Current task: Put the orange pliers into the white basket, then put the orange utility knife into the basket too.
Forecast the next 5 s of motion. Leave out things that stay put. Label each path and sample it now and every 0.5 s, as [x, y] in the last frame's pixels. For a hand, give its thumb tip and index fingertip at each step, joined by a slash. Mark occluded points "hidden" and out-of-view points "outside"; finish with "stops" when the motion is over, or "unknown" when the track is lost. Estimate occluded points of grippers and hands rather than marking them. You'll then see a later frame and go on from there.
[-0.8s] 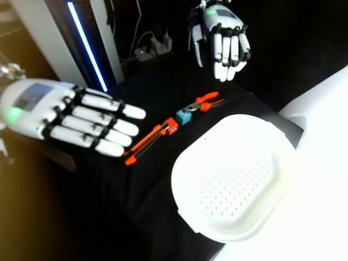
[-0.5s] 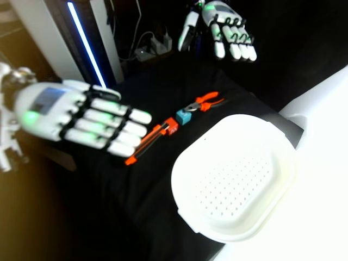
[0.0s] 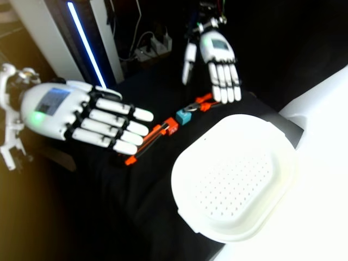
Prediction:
orange pliers: [204, 103] [204, 100] [200, 84] [224, 101] [227, 131] [220, 159] [221, 166] [221, 166] [220, 166] [216, 164] [216, 164]
orange utility knife: [145, 144] [145, 144] [145, 144] [145, 144] [145, 144] [145, 144] [145, 144] [144, 144] [138, 138] [123, 124] [167, 113]
left robot hand: [121, 97]/[152, 117] [120, 101]/[151, 120] [120, 105]/[150, 123] [119, 106]/[149, 123] [118, 108]/[148, 123] [119, 112]/[150, 123] [128, 117]/[157, 125] [141, 130]/[167, 138] [147, 130]/[169, 139] [142, 110]/[157, 124] [193, 98]/[215, 98]
right robot hand: [185, 83]/[217, 100] [190, 93]/[214, 104] [191, 86]/[206, 97] [212, 104]/[234, 120] [216, 125]/[246, 149] [208, 125]/[246, 152] [203, 80]/[247, 95] [199, 63]/[245, 71] [197, 52]/[244, 56] stops

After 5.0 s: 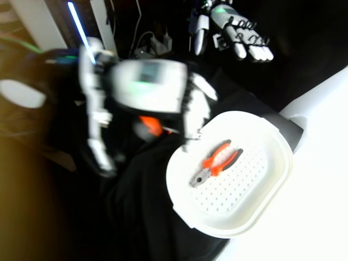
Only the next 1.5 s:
orange utility knife: [167, 113] [202, 141] [215, 152] [211, 151]
left robot hand: [193, 98]/[215, 98] [223, 124]/[248, 126] [234, 125]/[262, 122] [194, 89]/[228, 86]
right robot hand: [198, 54]/[242, 57] [201, 57]/[245, 60] [205, 59]/[249, 62] [208, 56]/[252, 55]

